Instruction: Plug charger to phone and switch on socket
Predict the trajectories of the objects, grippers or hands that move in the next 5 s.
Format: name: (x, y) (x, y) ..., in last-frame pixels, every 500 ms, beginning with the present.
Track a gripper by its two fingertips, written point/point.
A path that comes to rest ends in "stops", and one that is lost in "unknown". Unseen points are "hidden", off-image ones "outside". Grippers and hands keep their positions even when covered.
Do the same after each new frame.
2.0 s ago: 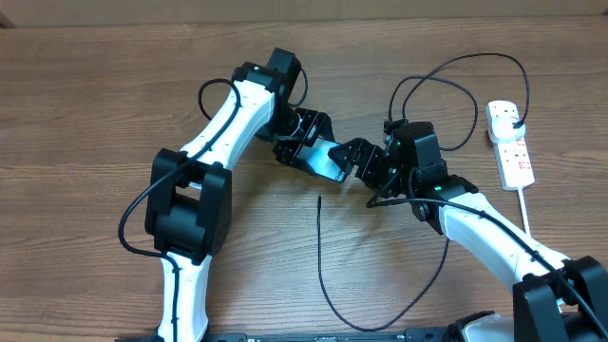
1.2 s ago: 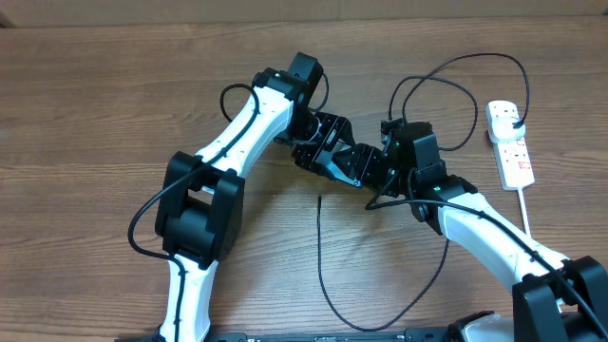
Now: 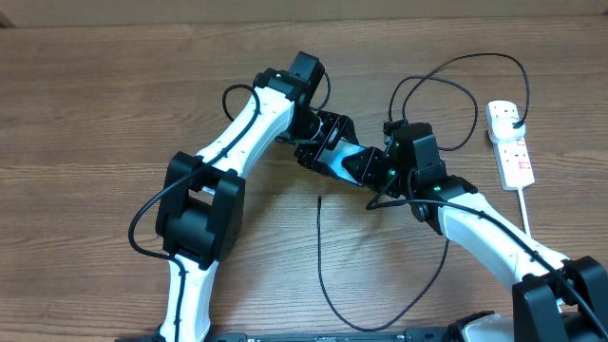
Galaxy smartphone with blue screen: (340, 159) (342, 159) (344, 156) (348, 147) (352, 137) (341, 123) (336, 120) (335, 122) (337, 118) (340, 111) (343, 104)
robot's left gripper: (340, 174)/(356, 145) (340, 173)/(356, 145) (337, 179)/(359, 140) (319, 171)/(343, 132) (290, 135)/(320, 94) (286, 128)/(316, 87) (293, 130)/(318, 85) (312, 137)/(336, 93) (317, 134)/(339, 95) (317, 122)/(336, 85) (317, 107)/(338, 74)
robot's right gripper: (345, 163)/(350, 166) (348, 164)/(349, 165) (350, 165)/(350, 165) (358, 161)/(358, 161) (368, 145)/(368, 145) (351, 128)/(351, 128) (348, 123)/(348, 123) (341, 126)/(341, 126) (343, 123)/(343, 123) (348, 115)/(348, 115) (353, 111)/(353, 112)

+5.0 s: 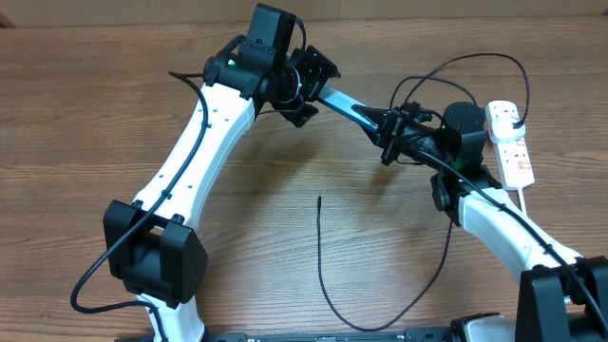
Galaxy smartphone with blue screen: (343, 104) (345, 104) (348, 104) (349, 104) (349, 104) (349, 103) (352, 103) stops
robot's left gripper: (317, 108)/(337, 74) (320, 104)/(341, 74) (323, 104)/(343, 75) (331, 106)/(350, 77) (336, 99)/(346, 83) (335, 98)/(344, 82) (343, 102)/(352, 88) (344, 100)/(351, 87) (344, 97)/(348, 89) stops
robot's right gripper: (352, 112)/(352, 112) (358, 109)/(358, 109) (358, 110)/(358, 110) (358, 110)/(358, 110) (358, 110)/(358, 110) (358, 110)/(358, 110) (359, 108)/(359, 108) (359, 108)/(359, 109) (359, 109)/(359, 109) (359, 109)/(359, 109) (361, 100)/(353, 124)

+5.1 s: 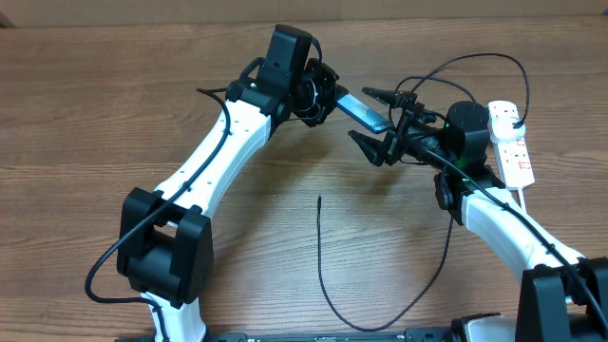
Galaxy smartphone with blue screen: (356, 107) (306, 104) (272, 110) (247, 109) (233, 105) (233, 105) (233, 105) (233, 105) (233, 105) (232, 98) (234, 77)
black charger cable: (432, 160) (432, 160) (432, 160) (432, 160) (432, 160) (432, 160) (432, 160) (432, 160) (432, 159) (426, 155) (418, 149)
robot's left gripper: (342, 92)/(343, 91) (297, 83)/(297, 83) (277, 93)/(277, 92) (257, 82)/(257, 82) (238, 79)/(238, 78) (238, 79)/(238, 79) (238, 79)/(238, 79) (238, 79)/(238, 79) (238, 79)/(238, 79) (238, 77)/(238, 76) (237, 50)/(237, 49)
robot's right gripper: (364, 92)/(350, 132) (362, 90)/(350, 135) (346, 124)/(356, 150) (339, 152)/(375, 166) (312, 202)/(356, 202) (310, 210)/(351, 212) (309, 207)/(351, 211) (324, 209)/(335, 211) (330, 212)/(330, 212) (307, 177)/(307, 177) (289, 155)/(289, 155)

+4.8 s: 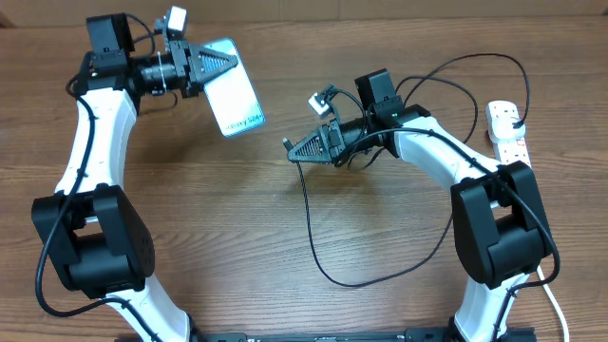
Galaxy smartphone with blue screen: (231, 87) (240, 60) (245, 42) (244, 38) (244, 38) (247, 39) (251, 40) stops
black charger cable: (419, 150) (414, 146) (407, 141) stops
robot's left gripper: (236, 60)/(236, 60) (245, 28)/(245, 28) (245, 10)/(245, 10) (244, 5)/(244, 4) (244, 5)/(244, 4) (251, 6)/(251, 5) (251, 7)/(251, 6) (251, 7)/(251, 7) (252, 7)/(252, 7) stops
robot's right gripper: (290, 157)/(291, 157) (286, 141)/(286, 141) (277, 105)/(277, 105) (277, 102)/(277, 102) stops

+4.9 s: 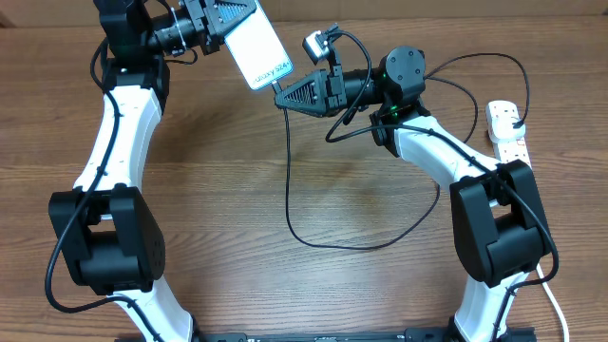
Galaxy smartphone with blue screen: (254, 41) (254, 42) (256, 48) (257, 49) (259, 51) (263, 58) (240, 59) (229, 59) (251, 78) (276, 112) (291, 140)
black charger cable: (406, 140) (406, 140) (406, 141) (406, 141) (406, 141) (405, 141) (402, 139) (401, 139) (405, 143) (412, 149) (416, 155)
robot's left gripper: (256, 8)/(256, 7) (256, 8)/(256, 8) (261, 14)/(261, 14) (264, 15)/(264, 14) (266, 17)/(267, 16) (281, 32)/(281, 32) (254, 34)/(254, 34) (236, 31)/(236, 31) (258, 44)/(258, 43) (284, 96)/(285, 96) (300, 123)/(300, 123)
robot's right gripper: (277, 98)/(277, 98) (277, 98)/(277, 98) (276, 105)/(276, 105) (276, 106)/(276, 106) (276, 108)/(276, 108) (276, 89)/(275, 94) (283, 79)/(282, 89) (301, 97)/(314, 123) (317, 125)/(344, 141) (348, 123)/(381, 137) (361, 117)/(396, 131)

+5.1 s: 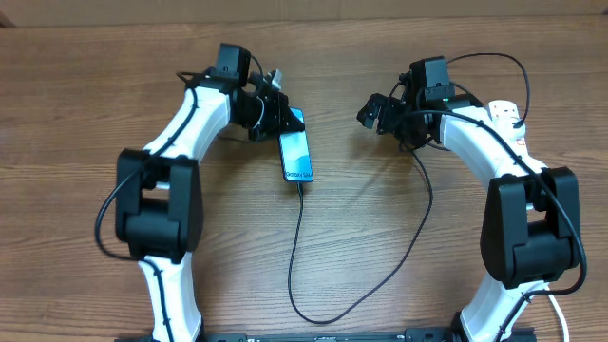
Galaxy smartphone with blue screen: (295, 144) (297, 146) (305, 144) (305, 143) (307, 149) (308, 148) (308, 148) (307, 150) stops
robot's left gripper: (301, 128)/(302, 128) (304, 131)/(304, 131) (312, 126)/(312, 126) (306, 127)/(306, 127) (308, 134)/(309, 134) (310, 133)/(312, 132) (308, 135)/(315, 130) (308, 136)/(317, 129) (302, 138)/(328, 118) (299, 139)/(326, 116) (296, 141)/(324, 116)

